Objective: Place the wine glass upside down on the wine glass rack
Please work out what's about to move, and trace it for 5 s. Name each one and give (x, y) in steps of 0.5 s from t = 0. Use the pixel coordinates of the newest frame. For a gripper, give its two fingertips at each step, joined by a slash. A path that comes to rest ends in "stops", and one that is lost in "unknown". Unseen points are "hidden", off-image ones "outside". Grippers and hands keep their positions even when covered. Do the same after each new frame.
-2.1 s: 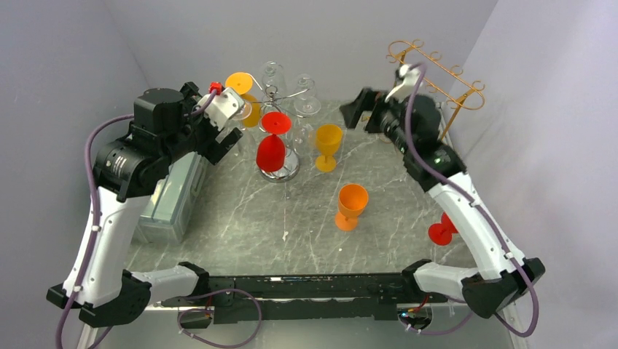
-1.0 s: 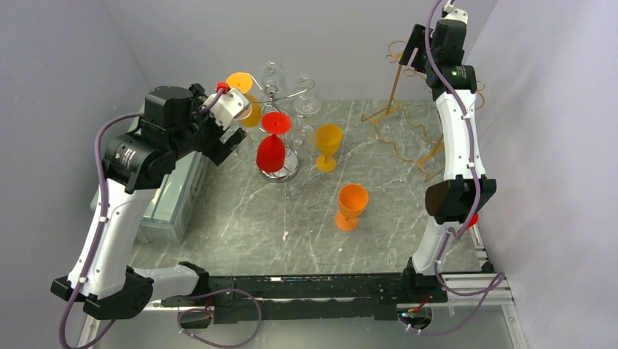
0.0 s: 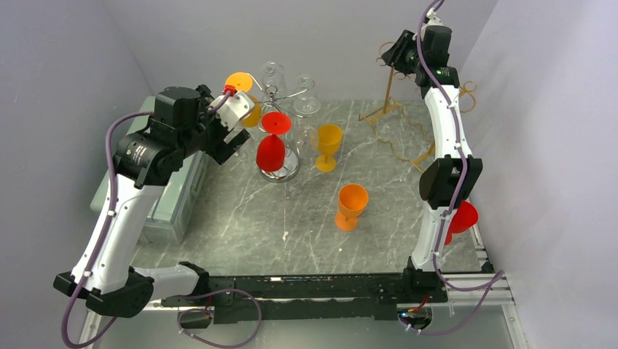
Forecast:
robot's left gripper: (208, 114)/(233, 142) (208, 114)/(233, 141) (207, 113)/(233, 141) (207, 113)/(233, 141) (209, 116)/(233, 144) (209, 116)/(233, 144) (208, 117)/(232, 145) (206, 119)/(231, 147) (211, 130)/(236, 157) (215, 137)/(240, 162) (213, 140)/(238, 166)
robot's right gripper: (382, 57)/(390, 60) (381, 61)/(382, 61) (393, 51)/(404, 56) (395, 45)/(410, 53) (389, 49)/(404, 58) (389, 52)/(397, 56) (380, 59)/(385, 61) (369, 70)/(378, 73) (368, 60)/(389, 65) (343, 129)/(363, 130) (334, 136)/(351, 138)

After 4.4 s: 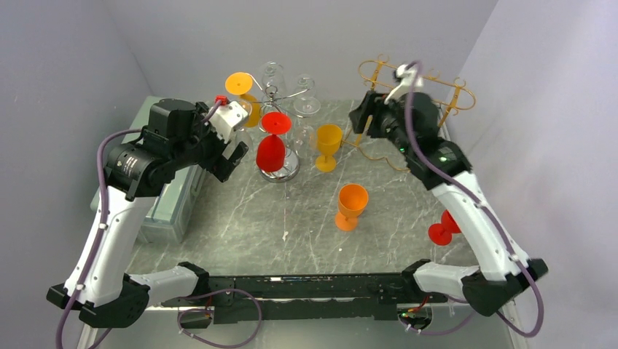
yellow wine glass: (328, 147) (329, 147) (329, 148) (343, 142) (358, 136) (356, 134) (352, 130) (337, 127) (323, 127) (325, 135) (327, 144)
robot's left gripper: (214, 136)/(239, 161) (213, 140)/(238, 166) (213, 141)/(238, 167) (220, 140)/(243, 167) (253, 129)/(270, 158) (298, 119)/(310, 143) (310, 123)/(313, 129) (306, 100)/(306, 101) (297, 86)/(297, 87) (316, 130)/(316, 130) (320, 138)/(320, 138)
robot's right gripper: (351, 113)/(372, 114) (335, 139)/(353, 141) (334, 136)/(348, 138) (356, 143)/(356, 144) (386, 130)/(386, 130) (379, 121)/(379, 121) (375, 117)/(375, 117) (355, 135)/(372, 128) (387, 151)/(408, 138) (339, 116)/(351, 112) (345, 122)/(352, 117)

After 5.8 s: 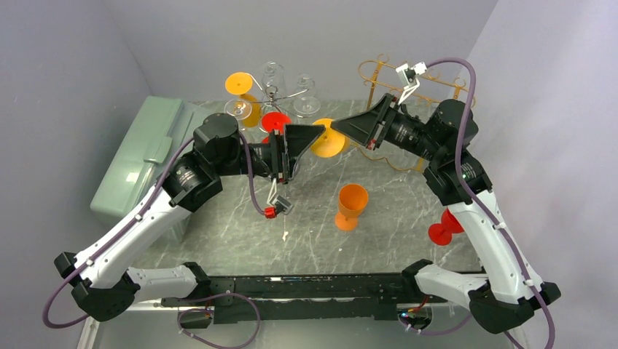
yellow wine glass: (328, 139) (366, 69) (401, 55) (420, 39) (414, 48) (413, 55) (412, 65) (412, 67) (410, 66) (407, 76) (402, 89)
robot's left gripper: (324, 130)/(319, 137) (309, 109)/(302, 129) (278, 111)/(282, 149) (278, 122)/(282, 161) (280, 132)/(282, 170) (282, 136)/(284, 174) (284, 139)/(285, 177) (284, 141)/(285, 179) (283, 143)/(283, 181) stops
robot's right gripper: (333, 121)/(333, 121) (360, 55)/(360, 55) (401, 42)/(401, 42) (420, 27)/(420, 27) (418, 34)/(418, 34) (419, 41)/(419, 41) (415, 50)/(415, 50) (412, 54)/(413, 55) (412, 56)/(412, 56) (418, 57)/(418, 57) (418, 56)/(422, 62)

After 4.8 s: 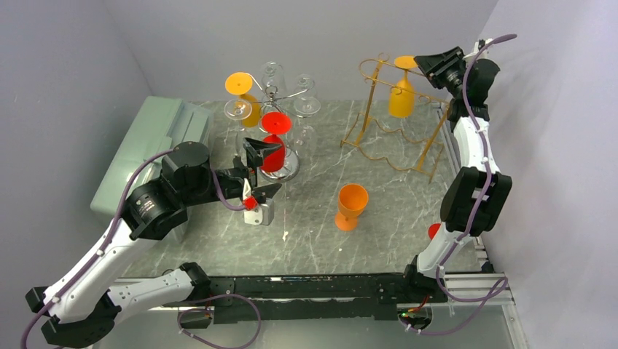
red wine glass: (454, 222) (454, 222) (454, 222) (454, 222) (454, 222) (453, 222) (439, 200) (416, 161) (394, 124) (381, 130) (368, 136)
robot's left gripper: (282, 147)/(282, 184) (284, 147)/(283, 184) (292, 146)/(294, 184) (296, 140)/(302, 178) (294, 147)/(303, 183) (291, 149)/(300, 186) (290, 150)/(300, 186) (305, 135)/(318, 169) (322, 131)/(337, 159) (334, 116)/(349, 137) (346, 113)/(346, 113)
robot's right gripper: (417, 58)/(420, 63) (422, 56)/(430, 65) (420, 106)/(448, 123) (439, 175)/(464, 196) (438, 201)/(454, 214) (442, 200)/(455, 211) (444, 199)/(444, 199) (427, 141)/(427, 141) (405, 120)/(405, 120) (399, 122)/(399, 122) (388, 135)/(390, 138)

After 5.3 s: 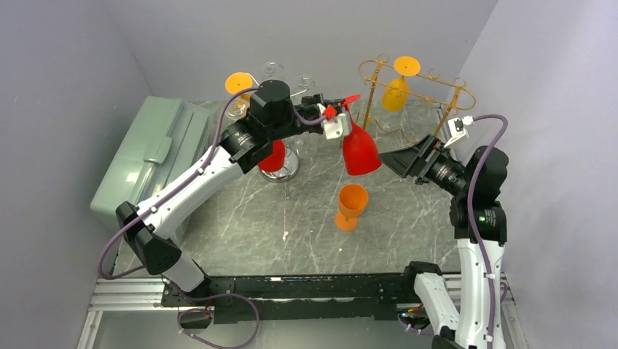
red wine glass: (359, 141) (350, 150) (346, 157) (357, 146) (369, 136) (380, 123) (384, 115) stops
robot's left gripper: (344, 103)/(344, 103) (348, 112)/(348, 112) (347, 121)/(347, 121) (349, 110)/(346, 129) (337, 102)/(335, 140) (306, 115)/(308, 154) (302, 126)/(303, 165) (302, 130)/(303, 169) (301, 132)/(302, 172) (298, 134)/(299, 173) (294, 134)/(299, 173)
robot's right gripper: (380, 153)/(393, 159) (361, 158)/(376, 151) (340, 175)/(352, 159) (335, 171)/(344, 159) (361, 149)/(377, 143) (367, 139)/(383, 136) (371, 129)/(387, 127) (372, 128)/(389, 127) (374, 128)/(390, 128) (373, 129)/(396, 131) (360, 142)/(384, 141)

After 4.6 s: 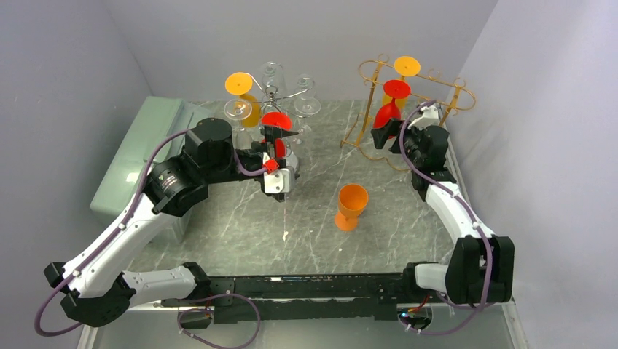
orange wine glass: (351, 206) (351, 206) (350, 208) (345, 203) (349, 163) (346, 152) (333, 159) (323, 165) (316, 173) (316, 174) (334, 160)
robot's left gripper: (298, 134)/(299, 174) (292, 133)/(298, 172) (289, 139)/(296, 178) (286, 145)/(292, 184) (291, 152)/(302, 186) (301, 149)/(310, 164) (304, 146)/(304, 146) (290, 135)/(290, 135) (299, 139)/(299, 139) (307, 138)/(307, 138) (307, 116)/(305, 150)
robot's right gripper: (372, 130)/(396, 132) (354, 157)/(377, 156) (357, 196)/(371, 197) (366, 196)/(367, 196) (384, 141)/(384, 141) (375, 141)/(375, 141) (356, 155)/(366, 147) (360, 195)/(373, 168) (317, 187)/(327, 170) (295, 202)/(309, 180) (327, 185)/(343, 172)

